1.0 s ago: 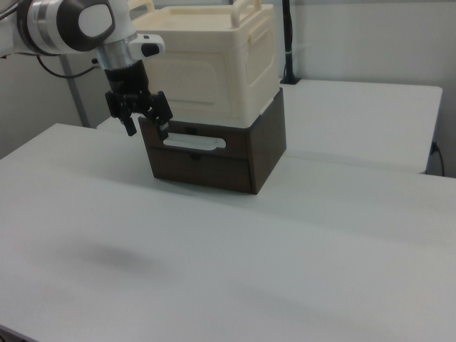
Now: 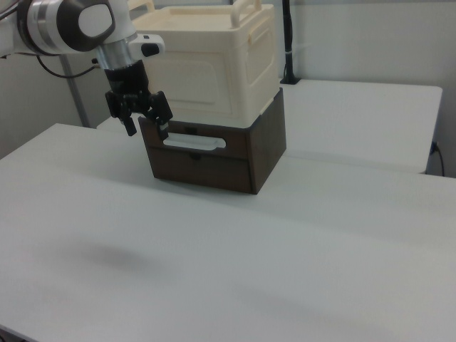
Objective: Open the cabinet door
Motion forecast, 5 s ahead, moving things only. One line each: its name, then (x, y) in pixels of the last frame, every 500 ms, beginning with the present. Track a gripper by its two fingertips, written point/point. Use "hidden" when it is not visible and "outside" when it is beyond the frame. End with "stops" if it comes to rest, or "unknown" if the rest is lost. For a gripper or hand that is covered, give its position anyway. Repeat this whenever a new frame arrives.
gripper: (164, 138)/(135, 135) (164, 138)/(135, 135) (168, 126)/(139, 123) (158, 102)/(131, 98) (152, 79)/(125, 75) (154, 71)/(128, 70) (151, 72)/(128, 73) (150, 78)/(136, 79) (146, 79)/(139, 79) (144, 79)/(139, 79) (135, 87)/(130, 88)

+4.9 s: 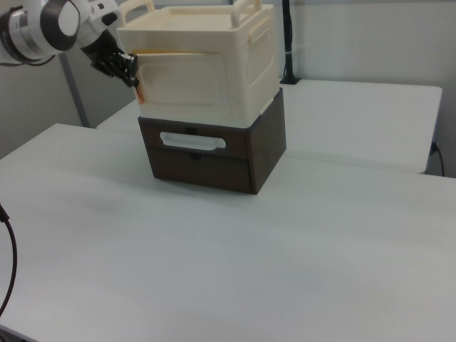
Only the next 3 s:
cream cabinet door with copper handle: (182, 85) (180, 90) (178, 95) (180, 100) (196, 103) (213, 107) (227, 110)
gripper: (137, 85)/(133, 85) (139, 94)/(119, 95) (127, 72)/(98, 74) (126, 61)/(96, 62) (144, 83)/(115, 84) (166, 104)/(137, 104) (162, 130)/(133, 128)

